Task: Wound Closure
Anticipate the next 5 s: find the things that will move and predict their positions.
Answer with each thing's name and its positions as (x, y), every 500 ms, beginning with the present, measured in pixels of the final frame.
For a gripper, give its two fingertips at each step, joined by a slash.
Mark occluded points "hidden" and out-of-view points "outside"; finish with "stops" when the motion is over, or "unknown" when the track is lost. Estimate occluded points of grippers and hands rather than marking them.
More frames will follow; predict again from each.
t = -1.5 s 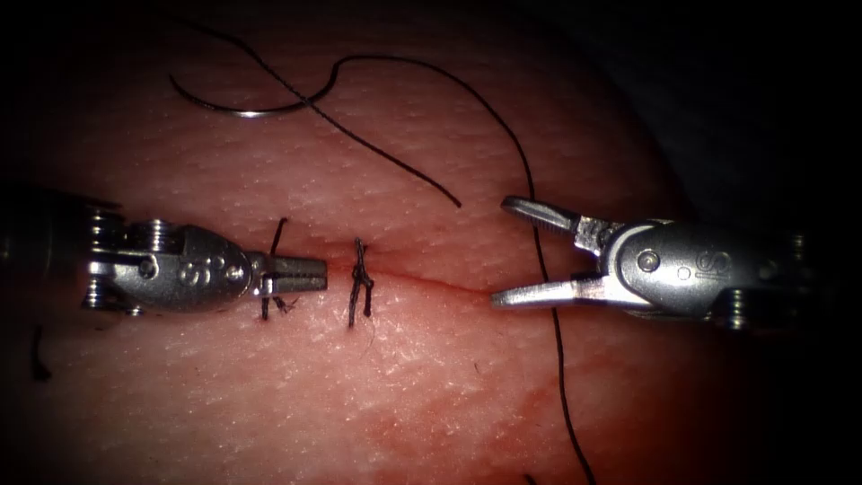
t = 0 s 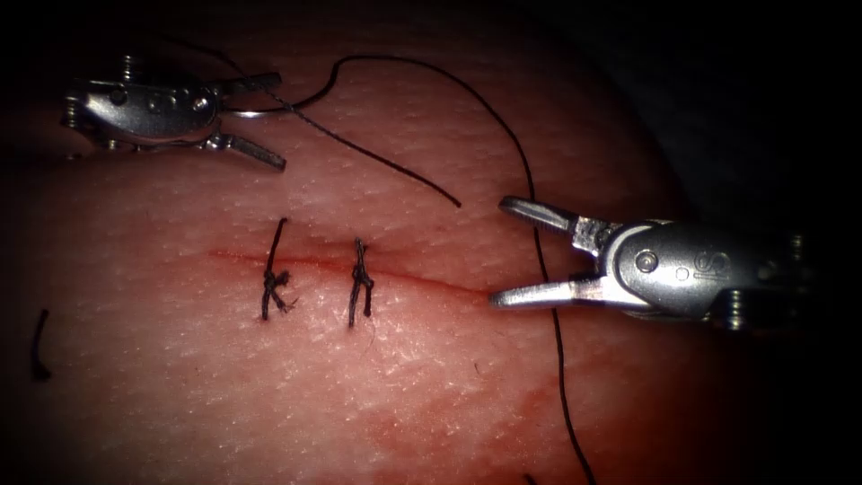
curved suture needle: (256, 102) (256, 103) (256, 104) (257, 104) (259, 103) (262, 105) (274, 136) (285, 180) (295, 212) (316, 223) (324, 232)
long black suture thread: (525, 182) (526, 181) (527, 181) (533, 176) (546, 164) (560, 154) (576, 148) (590, 141) (600, 134) (612, 132) (623, 132)
short black thread: (310, 119) (306, 125) (302, 131) (300, 133) (302, 128) (304, 123) (307, 118) (314, 115) (311, 105) (346, 115) (377, 110)
left gripper: (279, 79)/(284, 164) (273, 85)/(275, 154) (266, 90)/(266, 144) (262, 96)/(260, 135) (261, 102)/(259, 130) (261, 113)/(260, 131) (269, 147)/(269, 168) (283, 193)/(283, 219) (297, 227)/(297, 257) (321, 235)/(321, 267) (330, 246)/(331, 278)
right gripper: (501, 203)/(490, 299) (503, 206)/(491, 302) (504, 209)/(492, 305) (504, 212)/(491, 309) (501, 218)/(487, 315) (499, 222)/(483, 317) (494, 226)/(469, 315) (475, 241)/(444, 325) (450, 235)/(418, 305) (421, 244)/(390, 309) (409, 230)/(385, 283)

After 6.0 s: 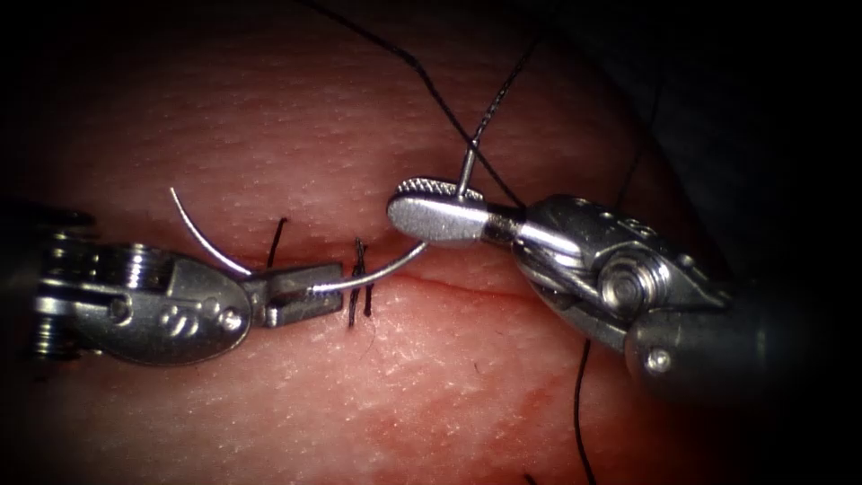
curved suture needle: (331, 253) (365, 263) (387, 256) (389, 248) (384, 249) (378, 253) (370, 252) (358, 244) (358, 245) (372, 240) (390, 236)
long black suture thread: (646, 132) (652, 132) (655, 135) (620, 148) (598, 148) (593, 157) (592, 163) (598, 167) (618, 167) (641, 164) (646, 164)
short black thread: (430, 88) (420, 89) (404, 84) (388, 86) (350, 151) (342, 185) (333, 203) (324, 198) (335, 178) (369, 135) (383, 115)
left gripper: (341, 271)/(342, 302) (360, 249)/(361, 287) (345, 189)/(342, 275) (368, 159)/(350, 272) (401, 193)/(358, 318) (393, 250)/(364, 322) (389, 281)/(372, 316) (393, 272)/(382, 293) (410, 272)/(401, 290) (439, 254)/(430, 272) (463, 231)/(458, 247)
right gripper: (396, 190)/(389, 212) (416, 206)/(411, 226) (440, 191)/(436, 217) (444, 181)/(440, 209) (428, 182)/(426, 218) (422, 189)/(417, 227) (419, 194)/(414, 233) (422, 193)/(418, 237) (450, 147)/(428, 258) (473, 134)/(437, 242) (477, 131)/(439, 231)

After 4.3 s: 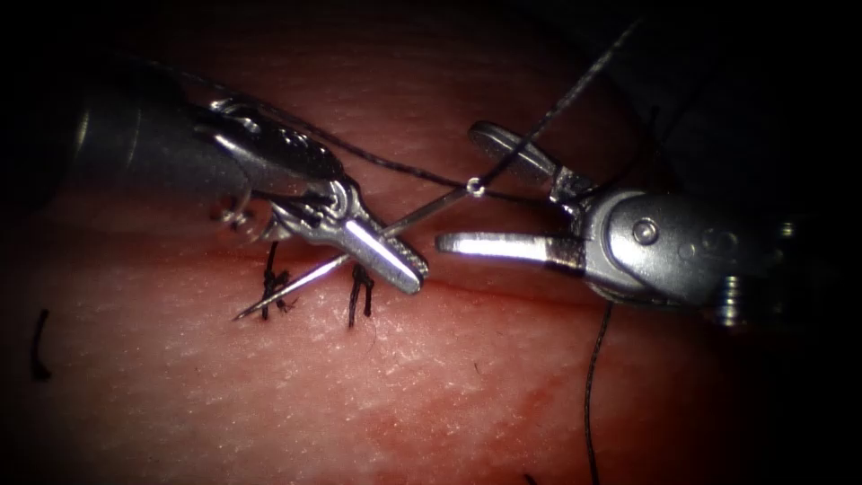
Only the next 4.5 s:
curved suture needle: (364, 245) (384, 233) (398, 241) (411, 248) (417, 250) (415, 251) (418, 252) (445, 251) (486, 250) (527, 255)
long black suture thread: (637, 164) (646, 164) (644, 163) (641, 161) (634, 159) (630, 162) (634, 168) (643, 182) (654, 205) (665, 234)
short black thread: (357, 151) (388, 110) (376, 121) (367, 131) (368, 137) (367, 137) (369, 135) (368, 124) (370, 109) (389, 106)
left gripper: (426, 269)/(416, 288) (458, 230)/(451, 247) (471, 233)/(468, 247) (483, 232)/(482, 246) (488, 223)/(487, 242) (486, 223)/(485, 242) (462, 208)/(477, 269) (419, 197)/(429, 304) (375, 197)/(365, 323) (339, 200)/(330, 306)
right gripper: (473, 129)/(436, 242) (473, 140)/(439, 241) (484, 118)/(439, 215) (492, 98)/(437, 189) (482, 85)/(427, 168) (450, 112)/(417, 161) (444, 132)/(425, 161) (469, 135)/(452, 165) (503, 139)/(488, 171) (541, 147)/(528, 177)

